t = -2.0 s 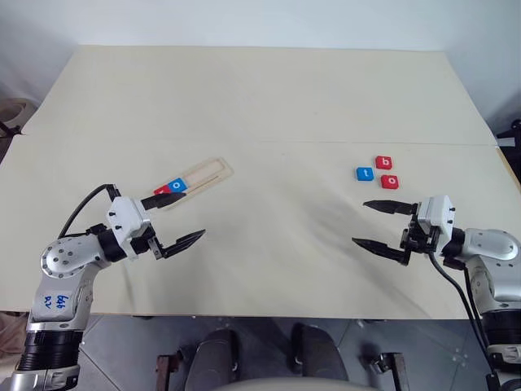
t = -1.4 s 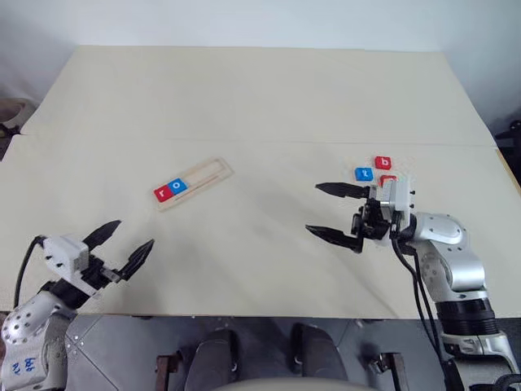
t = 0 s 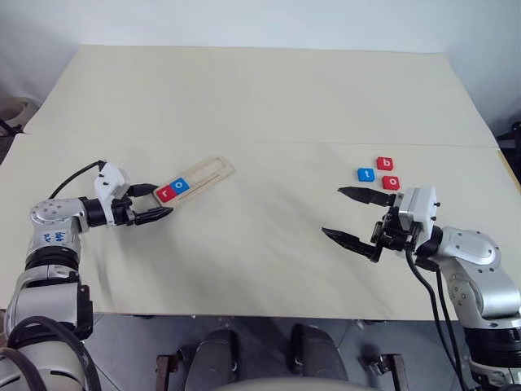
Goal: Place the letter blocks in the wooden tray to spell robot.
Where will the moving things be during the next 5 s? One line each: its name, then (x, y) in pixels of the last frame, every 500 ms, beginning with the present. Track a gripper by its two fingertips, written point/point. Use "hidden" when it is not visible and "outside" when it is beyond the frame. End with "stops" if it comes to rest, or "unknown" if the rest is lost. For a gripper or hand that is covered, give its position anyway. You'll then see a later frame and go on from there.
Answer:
wooden tray: (194, 182) (248, 201) (298, 226) (297, 223) (293, 224) (294, 224) (293, 224) (291, 224) stops
red letter r block: (166, 193) (217, 203) (264, 222) (263, 219) (261, 220) (260, 220) (260, 220) (258, 220) stops
blue letter o block: (180, 186) (233, 200) (280, 222) (280, 219) (277, 220) (277, 220) stops
left gripper: (159, 187)/(173, 209) (213, 191)/(217, 222) (261, 211)/(261, 240) (243, 205)/(245, 235) (194, 201)/(203, 233) (188, 206)/(205, 238) (188, 201)/(210, 233) (187, 202)/(209, 233) (187, 202)/(211, 233) (187, 201)/(211, 232) (198, 198)/(220, 230)
right gripper: (337, 190)/(322, 228) (365, 203)/(347, 239) (407, 233)/(382, 263) (420, 235)/(389, 261) (441, 239)/(404, 257) (424, 180)/(390, 191) (403, 173)/(373, 179) (401, 165)/(378, 164) (391, 160)/(374, 157) (383, 158)/(368, 158) (399, 164)/(385, 163)

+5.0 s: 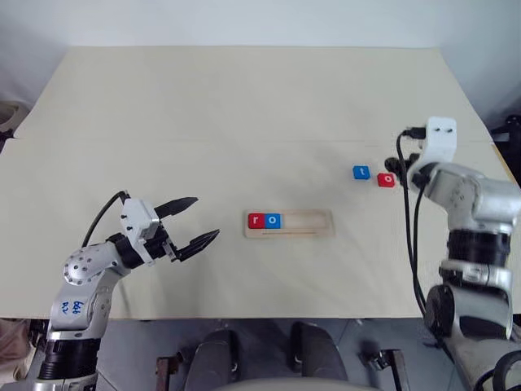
red letter b block: hidden hidden (373, 226) (374, 226) (349, 216) (315, 215) (288, 219) (292, 220) stops
left gripper: (198, 198)/(220, 230) (213, 204)/(227, 241) (224, 216)/(232, 258) (228, 217)/(236, 261) (221, 216)/(232, 259) (215, 214)/(228, 256) (210, 212)/(227, 252) (212, 206)/(229, 245) (215, 199)/(231, 237) (221, 195)/(234, 233) (221, 198)/(236, 235)
right gripper: (399, 164)/(385, 163) (382, 213)/(364, 215) (387, 194)/(363, 215) (370, 209)/(365, 232) (345, 206)/(342, 225) (309, 205)/(309, 225) (282, 209)/(283, 230) (334, 209)/(325, 235) (400, 212)/(376, 236) (422, 205)/(390, 222) (401, 170)/(369, 182)

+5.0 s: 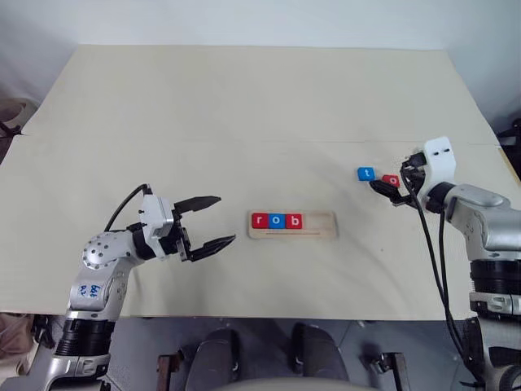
red letter o block: (391, 182) (392, 182) (389, 180) (396, 187) (380, 227) (374, 234) (374, 234) (360, 231) (334, 225) (313, 221) (311, 220)
left gripper: (221, 198)/(236, 235) (221, 198)/(237, 236) (221, 197)/(237, 236) (221, 196)/(237, 235) (226, 199)/(239, 236) (225, 198)/(238, 236) (231, 205)/(241, 248) (230, 209)/(239, 252) (225, 208)/(237, 250) (221, 207)/(235, 248) (221, 205)/(235, 246)
right gripper: (401, 170)/(369, 182) (401, 173)/(372, 183) (396, 177)/(377, 182) (401, 187)/(388, 191) (389, 220)/(374, 230) (389, 207)/(373, 235) (379, 214)/(379, 248) (366, 224)/(365, 241) (339, 216)/(340, 234) (315, 208)/(317, 233) (327, 211)/(328, 223)

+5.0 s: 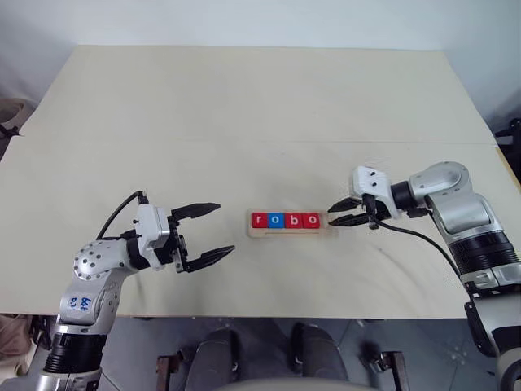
blue letter t block: hidden (366, 173) (369, 174) (366, 173) (366, 174) (367, 174) (370, 181) (369, 214) (369, 225) (361, 223) (342, 219)
left gripper: (221, 205)/(235, 246) (221, 204)/(236, 245) (223, 203)/(238, 244) (225, 203)/(239, 242) (226, 200)/(241, 239) (227, 198)/(242, 238) (230, 195)/(244, 235) (234, 198)/(245, 238) (233, 204)/(243, 245) stops
right gripper: (327, 211)/(328, 223) (317, 218)/(317, 222) (324, 217)/(324, 219) (397, 207)/(370, 230) (393, 199)/(370, 214) (382, 185)/(365, 194) (376, 182)/(362, 185) (378, 209)/(352, 220) (378, 209)/(363, 232) (363, 210)/(362, 233) (344, 209)/(345, 230)

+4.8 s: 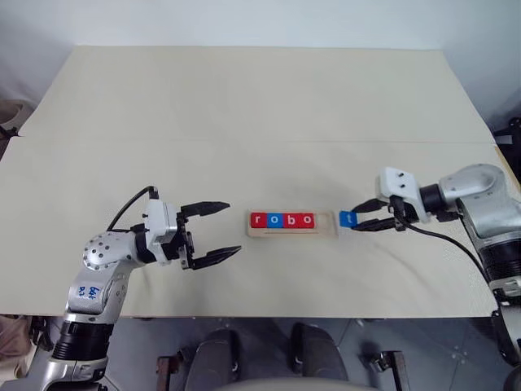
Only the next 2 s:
blue letter t block: (348, 218) (334, 220) (326, 221) stops
left gripper: (230, 205)/(242, 247) (229, 205)/(242, 246) (223, 206)/(237, 246) (212, 203)/(227, 241) (208, 194)/(223, 229)
right gripper: (351, 211)/(351, 228) (335, 207)/(337, 234) (332, 200)/(332, 233) (352, 201)/(346, 236) (366, 212)/(358, 250)

